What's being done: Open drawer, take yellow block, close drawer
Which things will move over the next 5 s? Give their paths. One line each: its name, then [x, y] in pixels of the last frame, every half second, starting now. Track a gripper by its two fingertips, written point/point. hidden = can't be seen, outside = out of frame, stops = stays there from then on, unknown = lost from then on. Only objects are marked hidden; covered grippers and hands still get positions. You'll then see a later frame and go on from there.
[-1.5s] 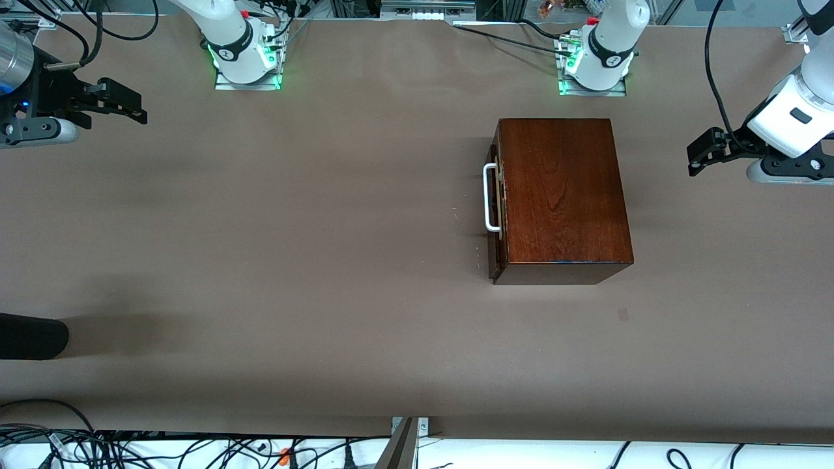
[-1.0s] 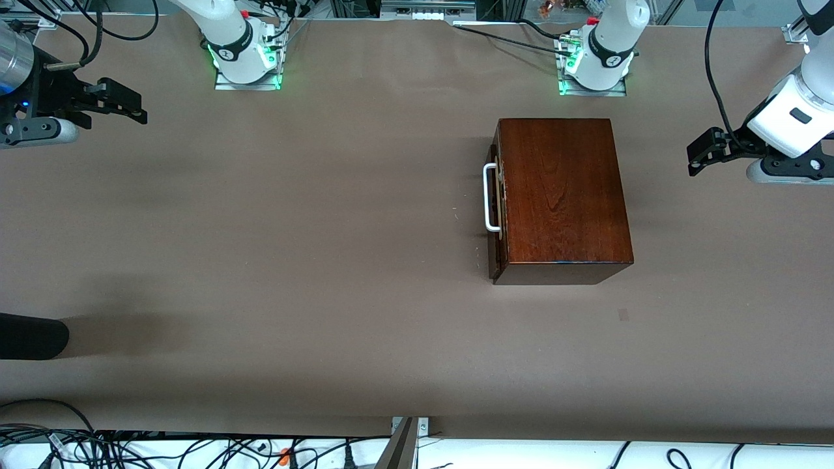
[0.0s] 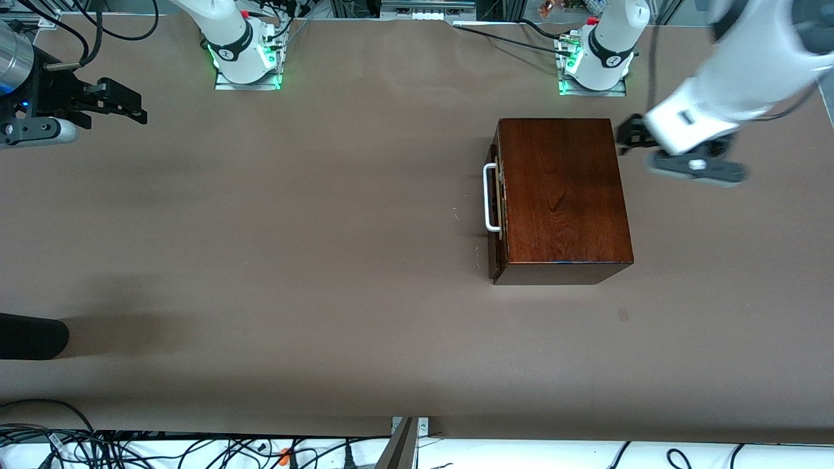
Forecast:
wooden drawer with white handle: [545, 202] [545, 202] [545, 202] [545, 202] [545, 202] [542, 202] [540, 202] [534, 202] [522, 202] [516, 202] [512, 202]
robot's left gripper: [620, 151]/[670, 160] [498, 173]/[542, 182] [451, 197]/[490, 202] [447, 198]/[485, 202] [455, 198]/[492, 198] [459, 199]/[494, 198] [452, 200]/[487, 197] [445, 202]/[480, 199] [430, 202]/[465, 199] [421, 202]/[456, 199] [416, 203]/[452, 200]

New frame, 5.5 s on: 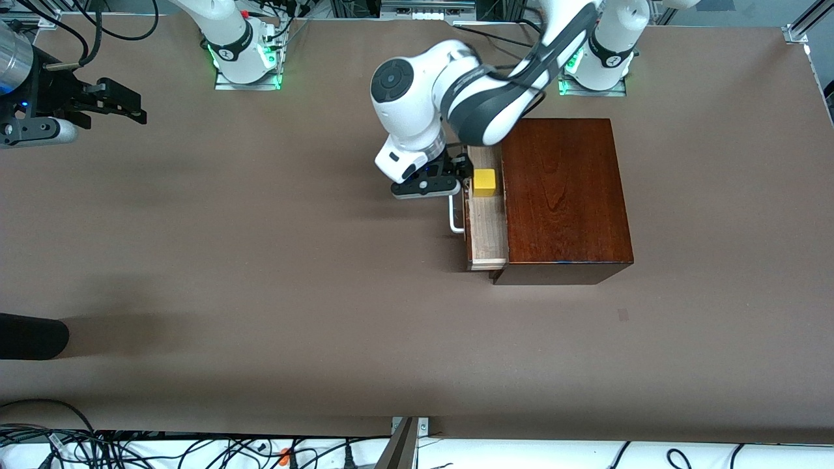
yellow block: [483, 181] [483, 181] [483, 181] [483, 181] [483, 181] [483, 181] [483, 181] [483, 181] [483, 181] [483, 177] [481, 158]
robot's left gripper: [423, 187]/[461, 183] [486, 177]/[534, 178] [606, 168]/[660, 174] [665, 159]/[718, 163] [659, 159]/[711, 163] stops
robot's right gripper: [91, 123]/[143, 119] [101, 124]/[153, 119] [168, 132]/[218, 116] [343, 135]/[374, 101] [455, 169]/[462, 135] [478, 172]/[478, 139] [479, 188]/[478, 156] [480, 196]/[479, 165] [478, 196]/[478, 174] [477, 190]/[477, 172] [472, 169]/[476, 148]

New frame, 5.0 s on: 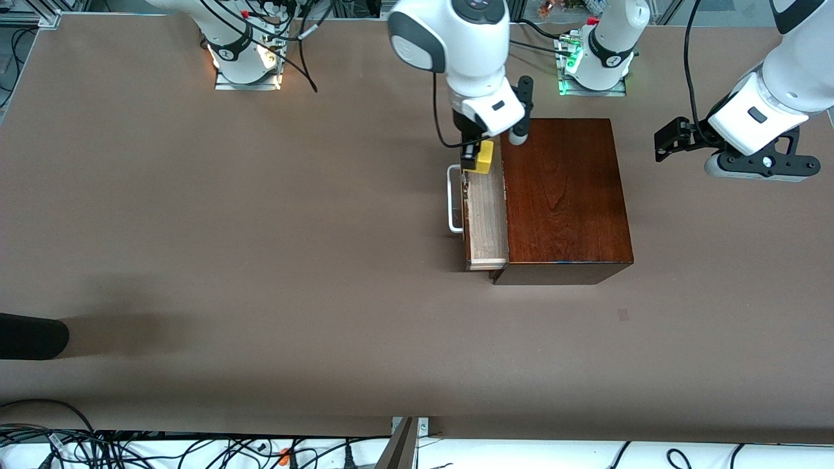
wooden drawer with white handle: [509, 202] [509, 202] [509, 202] [509, 202] [509, 202] [509, 202] [509, 202] [534, 202] [544, 202] stops
yellow block: [481, 156] hidden [237, 238] [213, 240] [225, 241] [233, 241] stops
robot's left gripper: [659, 156]/[711, 160] [653, 152]/[705, 157] [567, 131]/[612, 150] [459, 152]/[486, 185] [421, 145]/[421, 185] [441, 169]/[433, 204] [453, 180]/[446, 215] [474, 179]/[470, 216] [485, 183]/[483, 220] [479, 175]/[489, 214] [526, 158]/[559, 193]
robot's right gripper: [469, 169]/[473, 148] [366, 210]/[382, 188] [216, 240]/[240, 225] [191, 239]/[213, 234] [215, 242]/[235, 240] [218, 240]/[241, 239] [186, 225]/[224, 222] [127, 173]/[173, 167] [104, 170]/[153, 160] [82, 167]/[135, 158] [65, 152]/[121, 142]

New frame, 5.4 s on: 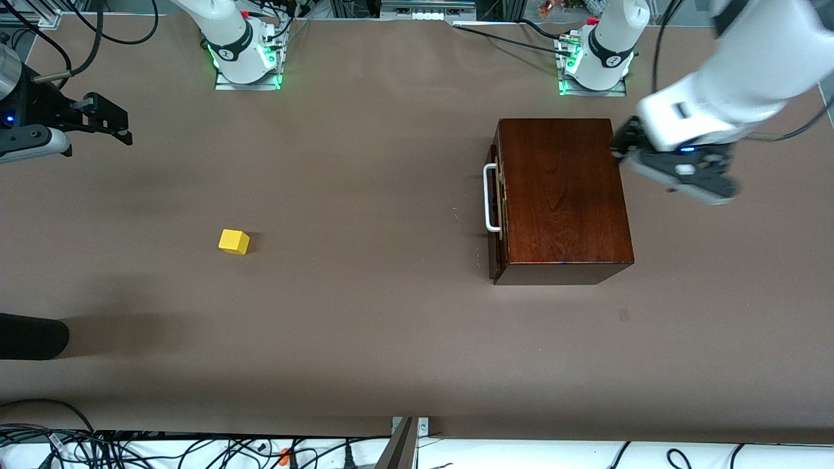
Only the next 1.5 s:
robot's left gripper: [616, 164]/[667, 186] [679, 175]/[735, 182] stops

